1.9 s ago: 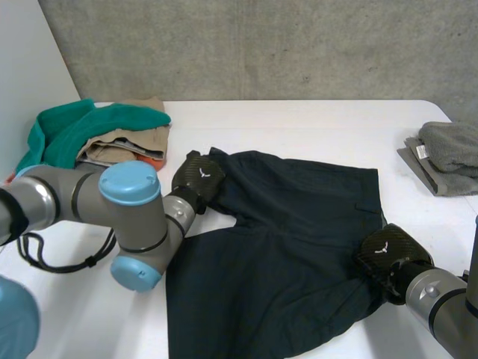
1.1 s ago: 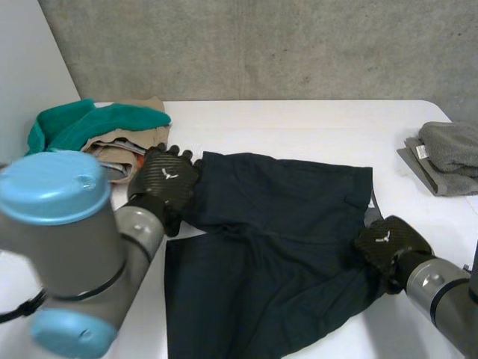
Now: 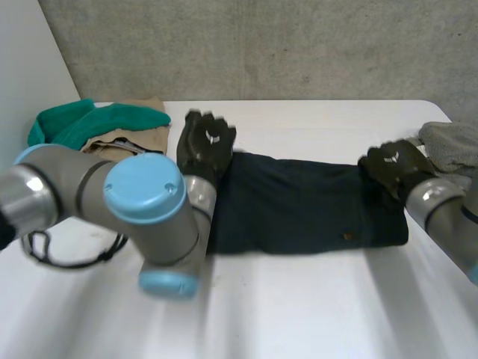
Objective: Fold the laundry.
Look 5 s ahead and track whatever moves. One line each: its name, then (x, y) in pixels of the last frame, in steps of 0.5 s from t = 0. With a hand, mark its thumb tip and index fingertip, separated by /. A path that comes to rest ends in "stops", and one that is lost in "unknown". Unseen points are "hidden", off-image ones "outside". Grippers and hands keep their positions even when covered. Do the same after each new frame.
dark navy shorts: (296, 204) (294, 189) (289, 184) (286, 185) (291, 187) (294, 190) (277, 195) (264, 199) stops
left robot hand: (224, 159)/(232, 133) (230, 145)/(237, 85) (223, 188)/(233, 119) (212, 195)/(223, 119) (216, 197)/(227, 120) (223, 196)/(235, 121) (228, 179)/(239, 106) (233, 167)/(245, 95) (239, 171)/(258, 98) (245, 190)/(267, 118) (242, 193)/(265, 120)
right robot hand: (381, 191)/(362, 166) (374, 166)/(360, 113) (386, 210)/(375, 179) (396, 191)/(377, 152) (409, 193)/(392, 159) (408, 201)/(396, 171) (349, 187)/(335, 135) (304, 180)/(287, 112) (313, 203)/(289, 136) (292, 253)/(270, 179) (293, 239)/(270, 180)

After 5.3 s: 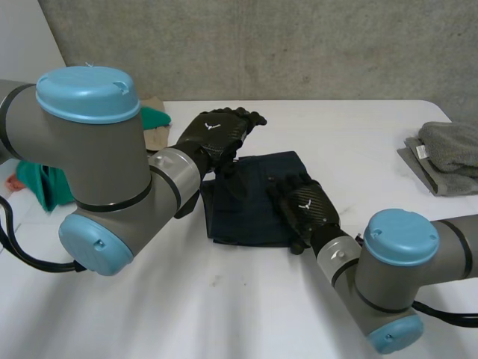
dark navy shorts: (263, 200) (257, 195) (382, 77) (427, 108) (442, 148) stops
green towel: (75, 142) (75, 142) (75, 142) (75, 142) (75, 142) (75, 142) (78, 140) (132, 102) (204, 119) (267, 188) (320, 243)
left robot hand: (242, 194)/(264, 123) (238, 197)/(262, 124) (252, 179)/(276, 100) (270, 193)/(301, 112) (295, 194)/(334, 102) (216, 139)/(240, 46) (99, 123)/(101, 82) (133, 69)/(142, 56) (180, 84)/(193, 57) (206, 185)/(219, 135) (235, 268)/(248, 199)
right robot hand: (295, 250)/(270, 184) (284, 218)/(269, 182) (415, 86)/(403, 52) outside outside (426, 131)/(392, 60) (390, 190)/(358, 123) (373, 224)/(343, 158) (368, 226)/(342, 164) (353, 236)/(333, 183) (344, 227)/(335, 208)

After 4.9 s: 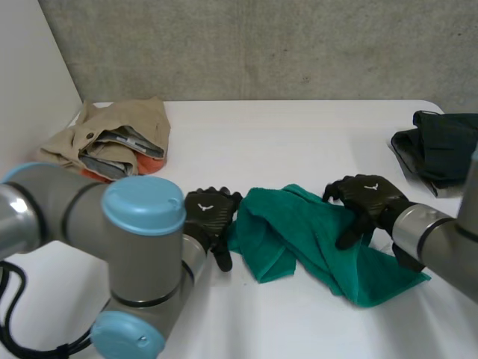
green towel: (317, 243) (310, 177) (253, 137) (246, 213) (229, 237) (243, 245) (238, 212) (240, 212) (246, 222) (250, 230) (251, 228)
left robot hand: (226, 267)/(240, 197) (225, 146)/(229, 115) (203, 180)/(209, 158) (217, 276)/(234, 203) (241, 218)/(259, 159) (223, 182)/(231, 156) (196, 113)/(205, 88) (183, 132)/(191, 95) (173, 174)/(178, 126) (173, 218)/(180, 159) (215, 250)/(233, 192)
right robot hand: (341, 245)/(325, 198) (366, 117)/(356, 94) (350, 142)/(338, 121) (327, 208)/(311, 187) (283, 205)/(266, 184) (316, 196)/(288, 128) (337, 254)/(313, 185) (329, 260)/(306, 206) (314, 248)/(293, 210) (304, 240)/(283, 215) (305, 253)/(284, 226)

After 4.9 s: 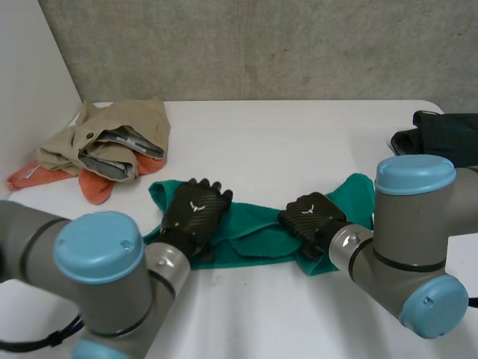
green towel: (250, 228) (252, 227) (247, 217) (245, 201) (258, 159) (270, 118) (271, 135) (275, 176) (280, 185) (263, 166) (262, 174)
left robot hand: (208, 257)/(229, 194) (227, 238)/(239, 199) (213, 185)/(220, 157) (200, 135)/(203, 115) (191, 89)/(194, 70) (181, 44)/(186, 25) (177, 115)/(183, 93) (179, 190)/(188, 165) (191, 174)/(199, 153) (197, 123)/(203, 106) (177, 142)/(183, 126)
right robot hand: (305, 251)/(284, 223) (306, 257)/(285, 229) (321, 265)/(305, 218) (339, 252)/(327, 194) (366, 160)/(355, 118) (393, 68)/(383, 41) (380, 125)/(366, 102) (376, 211)/(358, 173) (359, 237)/(346, 178) (346, 229)/(342, 182) (427, 182)/(419, 161)

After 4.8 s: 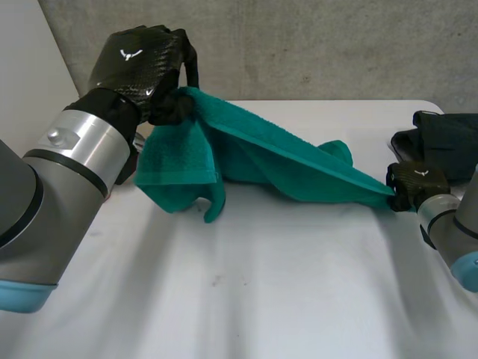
green towel: (245, 157) (288, 200) (299, 149) (283, 95) (266, 187) (266, 187) (266, 187) (266, 187) (266, 187) (267, 183) (280, 227)
left robot hand: (187, 105)/(193, 88) (162, 197)/(167, 182) (165, 129)/(170, 114) (157, 95)/(164, 76) (162, 220)/(177, 189) (150, 224)/(165, 193) (141, 225)/(156, 194) (149, 217)/(162, 187) (161, 236)/(176, 203) (166, 224)/(177, 202) (156, 270)/(170, 242)
right robot hand: (394, 204)/(389, 185) (475, 150)/(463, 123) (451, 122)/(434, 106) (429, 92)/(418, 74) (393, 215)/(377, 185) (396, 218)/(381, 188) (398, 221)/(384, 190) (397, 221)/(383, 192) (397, 223)/(383, 194) (400, 226)/(385, 196) (432, 261)/(410, 239)

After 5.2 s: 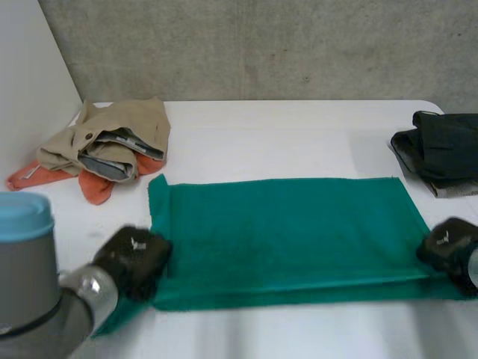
green towel: (285, 244) (278, 221) (270, 198) (275, 215) (288, 203) (287, 99) (282, 111) (276, 202) (276, 202) (276, 203) (279, 206)
left robot hand: (152, 288)/(167, 258) (157, 263)/(171, 235) (161, 238)/(175, 212) (161, 268)/(174, 242) (151, 223)/(161, 198) (138, 74)/(146, 51) (141, 147)/(151, 116) (152, 256)/(169, 217) (137, 244)/(153, 209) (136, 251)/(152, 223) (146, 254)/(161, 230)
right robot hand: (444, 275)/(420, 256) (424, 251)/(403, 229) (404, 226)/(385, 202) (419, 246)/(399, 222) (458, 205)/(439, 182) (452, 75)/(441, 50) (436, 131)/(423, 105) (412, 236)/(394, 208) (412, 239)/(394, 210) (419, 241)/(400, 210) (417, 248)/(396, 217)

